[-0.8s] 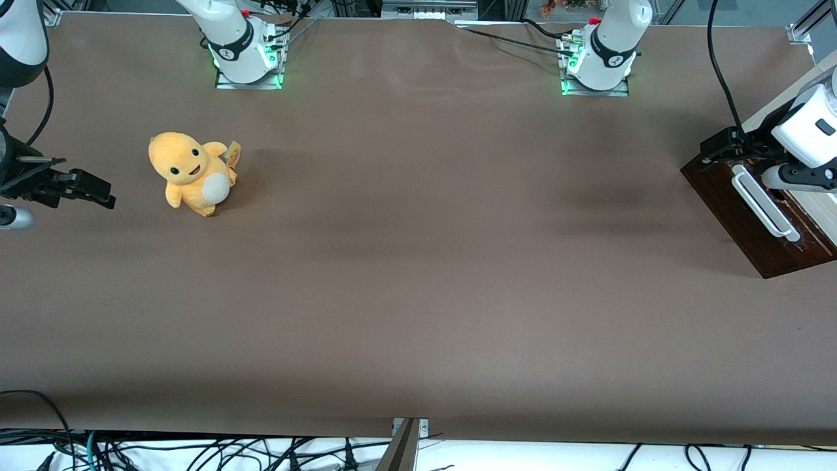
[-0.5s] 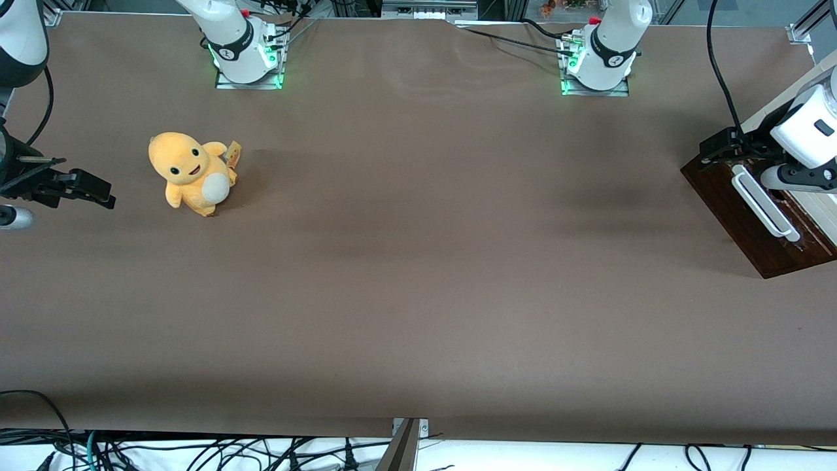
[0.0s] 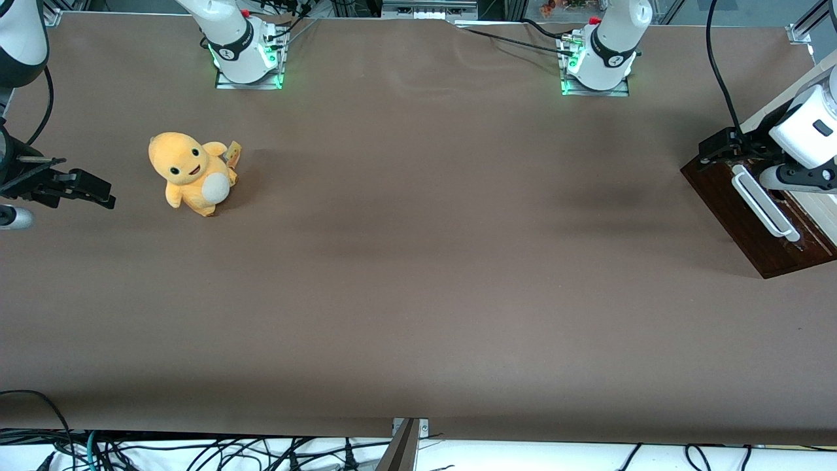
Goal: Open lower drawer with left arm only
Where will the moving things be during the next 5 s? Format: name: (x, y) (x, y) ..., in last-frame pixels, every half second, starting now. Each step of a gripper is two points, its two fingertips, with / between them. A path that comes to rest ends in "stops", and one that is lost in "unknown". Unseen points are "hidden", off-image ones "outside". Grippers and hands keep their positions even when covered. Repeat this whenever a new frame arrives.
gripper: (698, 166)/(750, 170) (697, 166)/(749, 170) (697, 166)/(748, 170) (696, 166)/(747, 171) (684, 185)/(733, 182) (683, 202)/(730, 194) (706, 197)/(750, 194) (722, 202)/(763, 199) (739, 203)/(767, 201) (754, 201)/(764, 199) (747, 205)/(757, 204)

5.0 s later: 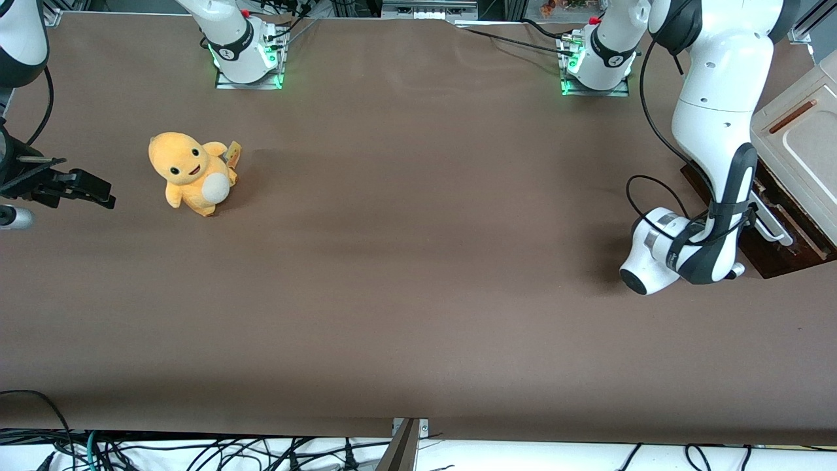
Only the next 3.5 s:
dark wooden lower drawer with white handle: (787, 199) (772, 205) (765, 208) stops
gripper: (746, 206)/(756, 205) (730, 212)/(739, 211) (722, 215)/(732, 214) (681, 225)/(717, 219) (650, 237)/(691, 220) (686, 250)/(725, 230) (721, 215)/(768, 211) (696, 182)/(748, 184)

